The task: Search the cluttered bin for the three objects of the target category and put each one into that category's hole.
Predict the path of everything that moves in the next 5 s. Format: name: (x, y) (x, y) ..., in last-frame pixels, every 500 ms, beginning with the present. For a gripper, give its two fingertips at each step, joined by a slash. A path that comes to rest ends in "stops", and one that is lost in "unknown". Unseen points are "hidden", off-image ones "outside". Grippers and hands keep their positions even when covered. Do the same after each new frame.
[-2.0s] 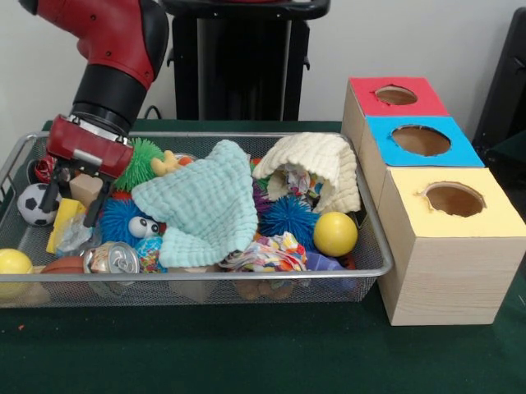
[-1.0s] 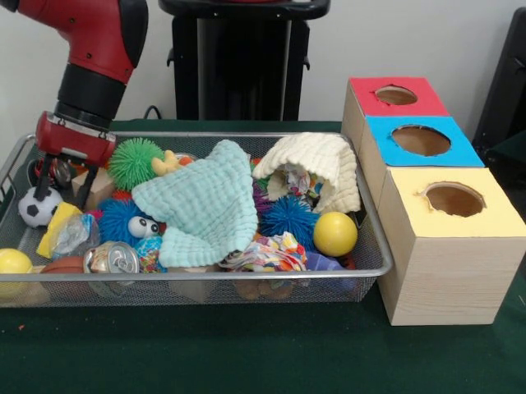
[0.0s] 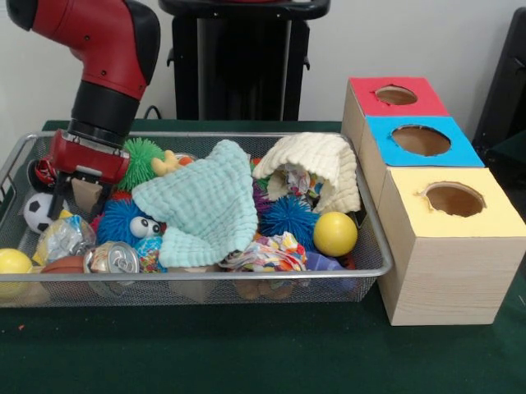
yellow cheese wedge: (53, 237) (52, 238) (55, 240) (52, 239) (49, 240) (42, 244) (39, 247) stops
gripper: (83, 225)/(54, 219) (80, 228)/(52, 220) (90, 228)/(63, 221) (80, 225)/(54, 218) (80, 228)/(55, 220) (73, 236)/(49, 229) (70, 244)/(46, 238) (69, 255)/(45, 247) (68, 241)/(43, 235) (68, 247)/(39, 242) (66, 247)/(36, 242)

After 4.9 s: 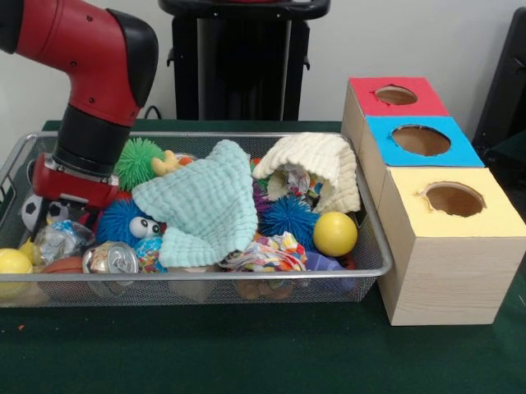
yellow cheese wedge: (38, 249) (40, 242) (42, 239) (42, 239) (42, 239) (42, 239) (42, 239) (42, 239) (41, 238) (40, 237) (38, 235)
gripper: (67, 250)/(37, 245) (74, 229)/(44, 222) (82, 224)/(52, 218) (90, 203)/(60, 196) (111, 198)/(82, 190) (113, 213)/(84, 203) (84, 229)/(56, 217) (91, 239)/(66, 227) (92, 239)/(66, 227) (91, 240)/(66, 228) (74, 238)/(69, 236)

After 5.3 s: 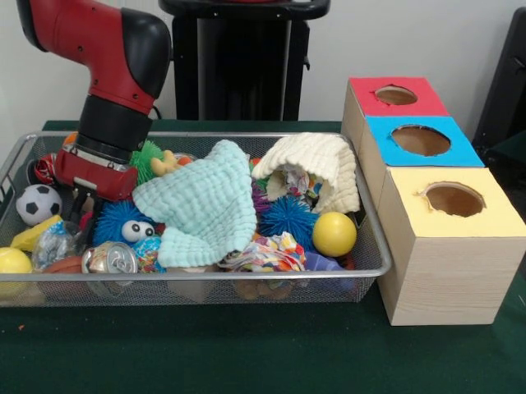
crushed clear plastic bottle: (58, 245) (55, 244) (32, 218) (8, 195) (85, 147) (150, 99) (215, 69) (287, 71) (335, 90) (359, 103) (379, 99)
yellow cheese wedge: (38, 235) (39, 235) (49, 236) stops
gripper: (74, 239)/(69, 237) (69, 233)/(64, 231) (46, 202)/(40, 199) (21, 176)/(15, 173) (99, 123)/(95, 121) (154, 76)/(149, 74) (220, 40)/(215, 39) (301, 36)/(295, 36) (336, 66)/(330, 66) (368, 81)/(362, 81) (383, 76)/(377, 75)

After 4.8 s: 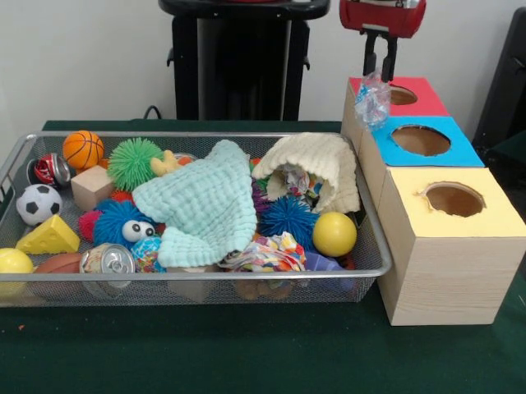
crushed clear plastic bottle: (372, 100) (388, 98) (400, 97) (405, 106) (403, 123) (405, 128) (409, 140) (409, 140) hidden hidden hidden
gripper: (378, 78)/(372, 77) (394, 74)/(388, 73) (407, 73)/(402, 72) (411, 85)/(406, 84) (407, 107)/(402, 106) (404, 110)/(399, 109) (408, 126)/(382, 119) (408, 125)/(382, 119) (437, 97)/(408, 93) (440, 87)/(410, 83) (405, 88)/(374, 83)

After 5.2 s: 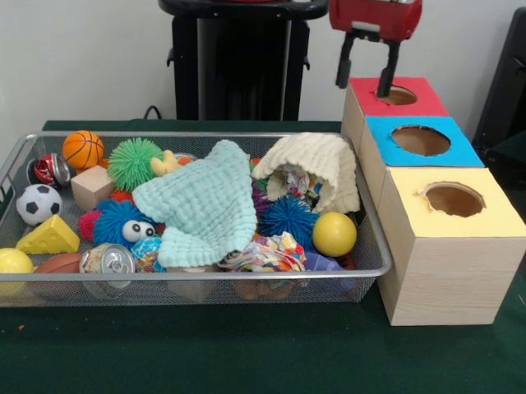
mint green cloth: (201, 205) (201, 205) (201, 205) (190, 212) (179, 221) (184, 222) (187, 217) (153, 211) (88, 190) (35, 166) (33, 164)
wooden cube: (92, 188) (92, 188) (92, 188) (84, 189) (76, 190) (75, 190) (77, 190) stops
blue spiky ball with eyes: (122, 226) (122, 226) (122, 226) (121, 227) (117, 230) (114, 231) (111, 230) (102, 230) (99, 232) (107, 234) (108, 235)
green spiky ball: (136, 165) (136, 165) (136, 165) (129, 164) (118, 162) (119, 164) (125, 167) (128, 168) stops
gripper: (371, 93)/(341, 86) (291, 113)/(262, 102) (228, 152)/(201, 139) (195, 195)/(171, 182) (172, 222)/(158, 214) (170, 219)/(167, 218) (182, 201)/(179, 199) (128, 190)/(125, 188) (53, 149)/(50, 146) (5, 112)/(2, 109) (30, 157)/(28, 156)

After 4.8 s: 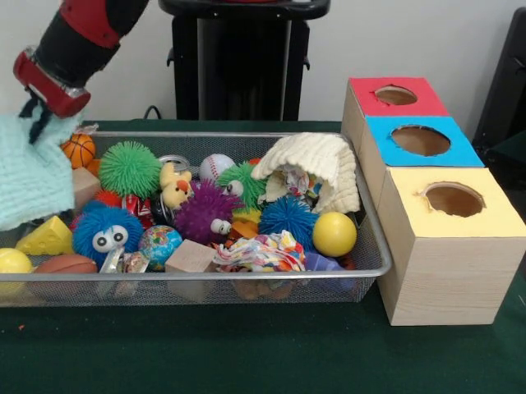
mint green cloth: (29, 167) (38, 161) (41, 163) (59, 180) (80, 191) (89, 197) (91, 200) (89, 200) (89, 195) stops
yellow cheese wedge: (47, 238) (47, 238) (47, 239) (51, 247) (49, 252) stops
small soccer ball: (39, 205) (38, 207) (35, 213) (29, 223) (29, 224) (29, 224) (29, 224) (29, 223) stops
wooden cube: (80, 190) (82, 192) (90, 199) (106, 215) (98, 229) (95, 235) (96, 236) (98, 237) hidden hidden hidden
blue spiky ball with eyes: (108, 235) (108, 235) (109, 235) (127, 237) (128, 241) stops
green spiky ball: (130, 170) (133, 171) (138, 171) (164, 176) (173, 179) (177, 180) (178, 179) (173, 178) (167, 180) stops
small orange basketball: (76, 150) (81, 152) (89, 155) (131, 174) (145, 182) (150, 185) (150, 185) (144, 180) (136, 175) stops
gripper: (26, 146)/(24, 144) (32, 160)/(30, 159) (54, 174)/(53, 173) (92, 209)/(90, 208) (128, 224)/(125, 223) (125, 228)/(123, 227) (129, 222)/(119, 220) (127, 209)/(101, 202) (116, 152)/(90, 143) (107, 106)/(83, 100) (176, 113)/(156, 111)

